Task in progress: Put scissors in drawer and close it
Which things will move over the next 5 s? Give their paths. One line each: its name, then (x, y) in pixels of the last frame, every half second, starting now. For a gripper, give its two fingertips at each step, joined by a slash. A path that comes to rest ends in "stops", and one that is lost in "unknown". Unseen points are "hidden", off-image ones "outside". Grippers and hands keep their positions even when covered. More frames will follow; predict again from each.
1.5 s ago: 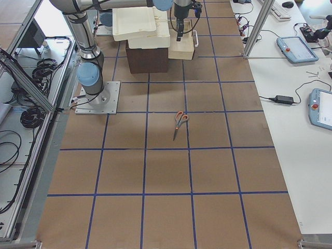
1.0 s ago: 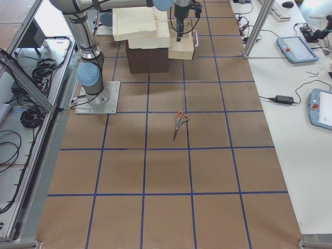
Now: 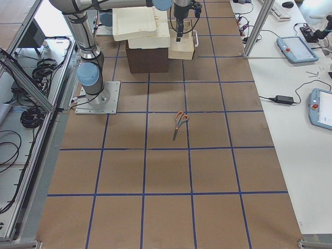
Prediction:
orange-handled scissors: (180, 123) (180, 123) (180, 123) (180, 123) (180, 123) (180, 123) (180, 123) (181, 123) (183, 123) (185, 107) (188, 74)
robot's right gripper: (177, 31)/(178, 41) (178, 33)/(179, 43) (179, 49)/(185, 61) (177, 77)/(188, 87) (178, 110)/(193, 115) (174, 122)/(189, 123) (173, 124)/(187, 125) (173, 126)/(185, 126) (178, 126)/(184, 127) (188, 115)/(193, 116) (193, 78)/(198, 79)

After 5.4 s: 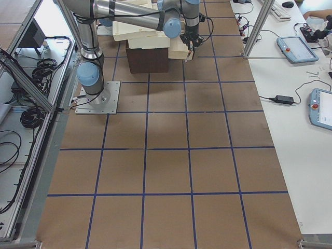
orange-handled scissors: (190, 49) (187, 36) (184, 32) (182, 33) (180, 34) (180, 36) (180, 37) stops
robot's left gripper: outside outside outside outside outside outside outside outside outside outside (199, 10)/(200, 15)
robot's right gripper: (190, 50)/(194, 51) (184, 34)/(188, 35) (182, 35)/(186, 35) (181, 38)/(185, 38) (178, 36)/(182, 36) (178, 37)/(182, 38) (178, 39)/(182, 39) (176, 37)/(185, 38) (183, 31)/(195, 33) (184, 32)/(194, 40) (177, 31)/(181, 40)

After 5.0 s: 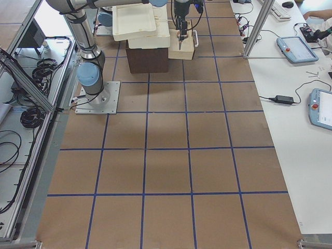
orange-handled scissors: (181, 39) (181, 39) (181, 39) (179, 38) (177, 38) (173, 38) (171, 38) hidden hidden hidden hidden
wooden drawer with white handle: (182, 40) (182, 40) (182, 40) (181, 39) (178, 38) (174, 38) (171, 38) (168, 38) (165, 38) (162, 39) (160, 39)
robot's left gripper: (199, 9)/(200, 14) (199, 16)/(200, 21) (196, 18)/(197, 23) (191, 20)/(192, 24) (184, 18)/(186, 22) (181, 17)/(182, 21) (178, 17)/(179, 22) (174, 17)/(176, 22) (170, 17)/(173, 22) (168, 16)/(171, 21) (166, 16)/(168, 21)

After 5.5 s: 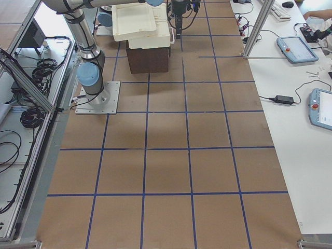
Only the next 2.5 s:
robot's left gripper: (165, 16)/(168, 21) (176, 9)/(178, 15) outside outside stops

